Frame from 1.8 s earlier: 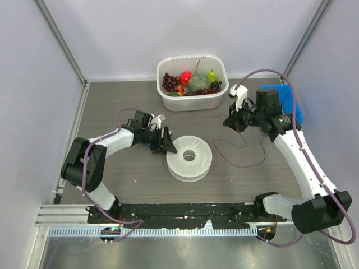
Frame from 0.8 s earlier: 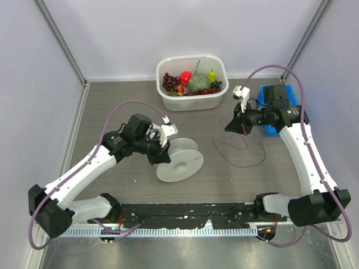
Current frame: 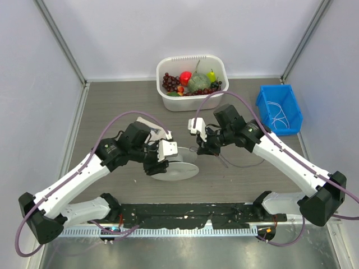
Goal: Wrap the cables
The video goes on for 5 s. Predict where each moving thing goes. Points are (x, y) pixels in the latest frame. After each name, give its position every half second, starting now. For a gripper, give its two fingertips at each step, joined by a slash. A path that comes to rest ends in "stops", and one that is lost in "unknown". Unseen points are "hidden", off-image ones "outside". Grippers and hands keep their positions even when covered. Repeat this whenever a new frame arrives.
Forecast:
thin purple cable: (229, 156) (223, 157) (220, 158) (218, 158) stops
robot's left gripper: (166, 160)/(167, 172) (154, 136)/(162, 154) (167, 143)/(170, 159) (172, 147)/(173, 159) (176, 148)/(177, 156) (178, 151)/(178, 151) (175, 152)/(175, 152) (174, 153)/(174, 153) (173, 150)/(173, 150) stops
robot's right gripper: (198, 152)/(198, 152) (190, 154)/(190, 154) (186, 154)/(186, 154) (184, 153)/(184, 153) (183, 154)/(183, 154) (183, 154)/(183, 154) (186, 157)/(187, 151) (188, 151)/(192, 140) (183, 157)/(185, 143) (180, 153)/(181, 147) (180, 150)/(180, 148)

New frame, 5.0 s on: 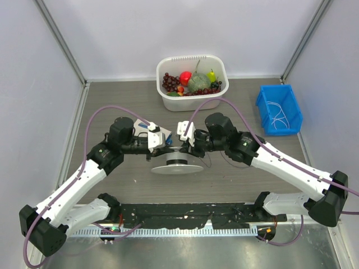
white plastic spool: (177, 160) (178, 161) (178, 161) (178, 163) (176, 158) (175, 144) (175, 129) (178, 120) (184, 113) (176, 102) (150, 82)
thin purple cable: (217, 156) (217, 156) (217, 156) (217, 156) (217, 155) (217, 150) (208, 146) (203, 145) (204, 143) (200, 136) (190, 125)
robot's left gripper: (174, 150)/(174, 150) (174, 143)/(175, 154) (175, 147)/(176, 153) (175, 152)/(175, 152) (170, 147)/(170, 147) (167, 131)/(167, 131) (164, 113)/(164, 113) (165, 106)/(165, 106) (168, 100)/(168, 100) (167, 91)/(167, 91) (133, 76)/(133, 76)
robot's right gripper: (180, 150)/(180, 148) (181, 149)/(181, 148) (180, 149)/(180, 149) (181, 150)/(181, 150) (190, 141)/(196, 126) (207, 141)/(216, 127) (217, 149)/(225, 139) (210, 156)/(217, 148) (201, 158)/(206, 150) (199, 154)/(199, 154) (206, 153)/(206, 153)

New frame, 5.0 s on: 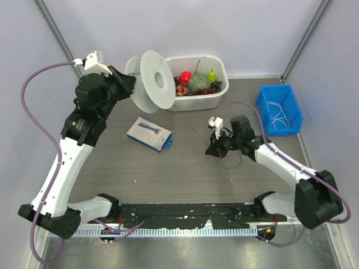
white plastic spool: (150, 82) (141, 90) (153, 102) (170, 127) (175, 141) (179, 147) (181, 123) (185, 102) (188, 85) (187, 75) (181, 65)
thin purple cable: (190, 125) (176, 131) (173, 142) (181, 135) (193, 129) (206, 123) (203, 125) (201, 125) (199, 102) (197, 93) (196, 88)
robot's left gripper: (133, 76)/(133, 76) (125, 83)/(125, 83) (138, 93)/(138, 93) (160, 113)/(160, 113) (168, 138)/(168, 138) (171, 130)/(171, 130) (167, 106)/(167, 106) (166, 83)/(166, 83) (166, 68)/(166, 68) (163, 59)/(163, 59) (156, 50)/(157, 50)
robot's right gripper: (206, 153)/(206, 153) (200, 159)/(200, 159) (186, 159)/(186, 159) (179, 140)/(179, 140) (197, 111)/(197, 111) (214, 109)/(214, 109) (210, 130)/(217, 117) (208, 136)/(218, 123) (206, 139)/(216, 127) (206, 137)/(216, 127) (209, 133)/(211, 132)

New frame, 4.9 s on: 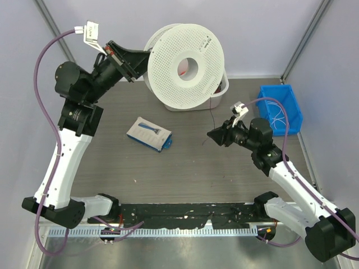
white plastic spool: (183, 66) (167, 60) (149, 77) (148, 96) (155, 105) (163, 107) (171, 109) (175, 122) (176, 136) (177, 149) (179, 141)
thin purple cable: (197, 87) (187, 90) (172, 112) (167, 127) (168, 130) (170, 129) (172, 129) (169, 129) (170, 125) (176, 125) hidden
robot's left gripper: (158, 52)/(158, 52) (143, 47)/(144, 47) (128, 72)/(129, 72) (134, 91)/(135, 91) (145, 101)/(145, 101) (156, 111)/(156, 111) (158, 99)/(158, 99) (163, 109)/(163, 109) (165, 122)/(165, 122) (170, 135)/(170, 135) (174, 136)/(174, 136)
robot's right gripper: (208, 133)/(211, 131) (207, 136)/(207, 136) (198, 165)/(198, 165) (190, 164)/(190, 164) (174, 164)/(174, 164) (161, 165)/(161, 165) (174, 169)/(174, 169) (158, 154)/(158, 154) (168, 113)/(168, 113) (184, 93)/(184, 93) (202, 94)/(202, 94)

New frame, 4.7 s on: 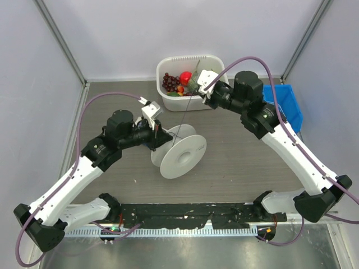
white plastic spool: (178, 151) (180, 131) (180, 110) (177, 100) (173, 89) (167, 75) (160, 56) (161, 54) (161, 55) (162, 57) (162, 63)
thin purple cable: (180, 127) hidden hidden hidden (185, 103) (183, 97) hidden (179, 70) (179, 70) (180, 72) (181, 79)
robot's left gripper: (172, 137)/(172, 137) (173, 129)/(173, 129) (161, 99)/(161, 99) (156, 85)/(156, 85) (153, 73)/(153, 73) (140, 54)/(140, 54) (133, 41)/(133, 41) (133, 40)/(133, 40) (134, 40)/(134, 40) (136, 44)/(136, 44) (137, 49)/(137, 49)
robot's right gripper: (194, 90)/(194, 90) (210, 99)/(210, 99) (212, 113)/(212, 113) (201, 124)/(201, 124) (191, 123)/(191, 123) (190, 121)/(192, 119) (195, 119)/(201, 111) (207, 109)/(218, 99) (204, 96)/(214, 86) (202, 109)/(208, 98) (207, 114)/(212, 105)

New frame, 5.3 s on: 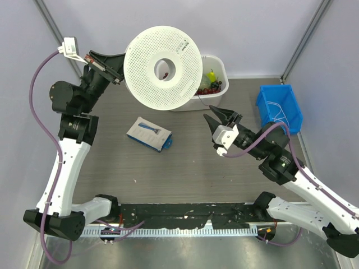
white plastic spool: (163, 68) (163, 72) (164, 75) (164, 75) (164, 75) (164, 75) (163, 75) (164, 82) (174, 107) (175, 123) (174, 127)
thin purple cable: (182, 84) (181, 87) (181, 90) (181, 90) (181, 90) (181, 90) (180, 91) (173, 102) (170, 119) (168, 120) (169, 124)
robot's left gripper: (138, 52)/(138, 52) (139, 57)/(140, 57) (139, 57)/(139, 57) (139, 57)/(139, 57) (139, 57)/(139, 57) (139, 57)/(139, 57) (139, 57)/(139, 57) (144, 72)/(144, 72) (157, 95)/(157, 95) (164, 108)/(164, 108) (164, 110)/(165, 110)
robot's right gripper: (205, 113)/(209, 105) (205, 112)/(208, 107) (206, 114)/(208, 110) (205, 114)/(207, 110) (205, 114)/(207, 110) (204, 113)/(206, 109) (203, 113)/(203, 113) (191, 136)/(191, 136) (170, 137)/(170, 137) (166, 118)/(166, 118) (173, 113)/(173, 113)

